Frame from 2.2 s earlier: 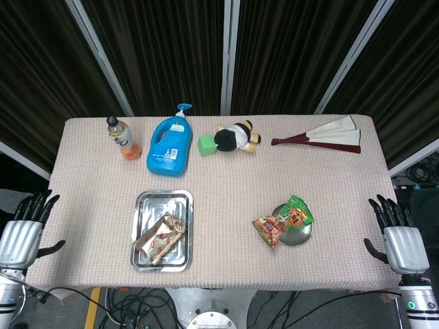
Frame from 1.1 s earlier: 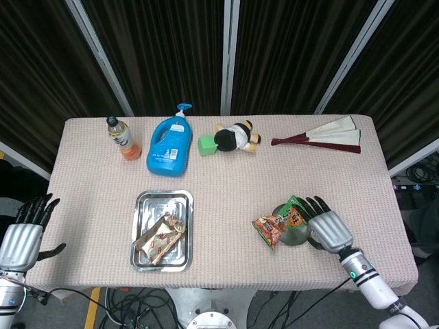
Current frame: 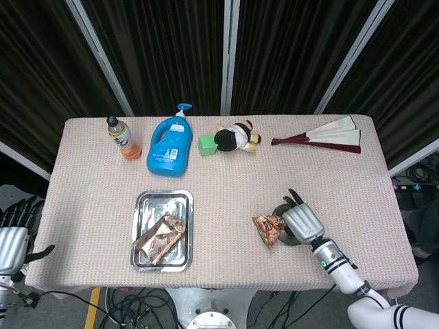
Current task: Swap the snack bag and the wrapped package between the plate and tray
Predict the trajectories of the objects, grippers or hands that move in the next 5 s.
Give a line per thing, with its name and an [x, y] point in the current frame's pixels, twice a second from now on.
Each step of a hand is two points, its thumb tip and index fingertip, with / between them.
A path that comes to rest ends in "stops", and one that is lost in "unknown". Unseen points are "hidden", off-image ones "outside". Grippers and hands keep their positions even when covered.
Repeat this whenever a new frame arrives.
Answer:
green and orange snack bag: [284, 221] [278, 212] [222, 199] [217, 200] stops
left robot hand: [54, 246]/[45, 201] [52, 246]/[42, 201] [47, 249]/[36, 204] [45, 250]/[34, 205] [56, 249]/[47, 203] [98, 256]/[101, 209] [135, 262]/[147, 217] [155, 263]/[167, 219] [163, 260]/[165, 218] [164, 260]/[168, 219] [165, 252]/[169, 217]
right robot hand: [285, 230]/[279, 212] [279, 218]/[271, 201] [226, 203]/[216, 186] [215, 202]/[204, 187] [249, 189]/[233, 157] [317, 179]/[308, 137] [353, 182]/[352, 137] [361, 186]/[362, 142] [362, 186]/[363, 142] [365, 186]/[367, 142] [367, 186]/[369, 141]

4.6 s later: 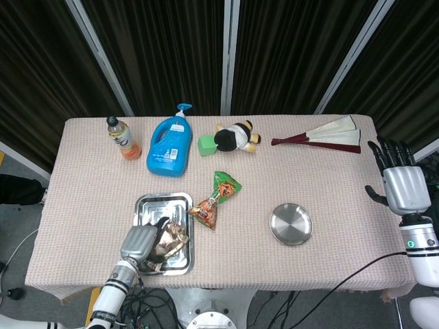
gold foil wrapped package: [165, 245] [163, 238] [184, 241] [212, 248] [228, 250] stops
left robot hand: [165, 260]/[168, 220] [165, 250]/[170, 216] [182, 254]/[191, 219] [206, 260]/[222, 229] [220, 260]/[241, 233] [220, 258]/[243, 228] [195, 223]/[213, 185] [207, 215]/[219, 173] [213, 218]/[224, 176] [210, 220]/[222, 181] [210, 216]/[219, 195]
right robot hand: [366, 186]/[368, 142] [367, 185]/[369, 141] [377, 182]/[386, 136] [394, 179]/[404, 130] [405, 177]/[415, 127] [409, 175]/[419, 126] [412, 174]/[422, 125] [415, 175]/[425, 127] [420, 177]/[430, 130] stops

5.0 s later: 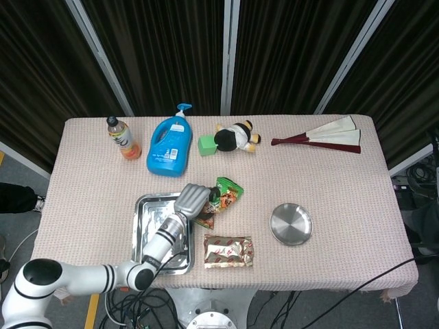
green and orange snack bag: [217, 202] [217, 196] [184, 211] [158, 224] [160, 227] stops
gold foil wrapped package: [228, 252] [228, 252] [228, 252] [228, 252] [228, 252] [228, 252] [228, 252] [228, 252] [229, 249] [234, 241] [275, 222]
left robot hand: [210, 216]/[219, 195] [210, 210]/[219, 187] [176, 226]/[184, 203] [147, 237]/[154, 210] [127, 227]/[130, 182] [70, 208]/[62, 162] [57, 218]/[46, 173] [50, 223]/[39, 178] [47, 223]/[35, 179] [46, 223]/[33, 178] [52, 223]/[39, 178]
right robot hand: [418, 178]/[429, 131] [417, 178]/[427, 130] [405, 178]/[416, 130] [393, 179]/[405, 130] [368, 188]/[376, 140] [294, 224]/[276, 179] [247, 259]/[221, 219] [233, 269]/[210, 232] [232, 263]/[215, 231] [237, 249]/[227, 226] [278, 231]/[271, 208]

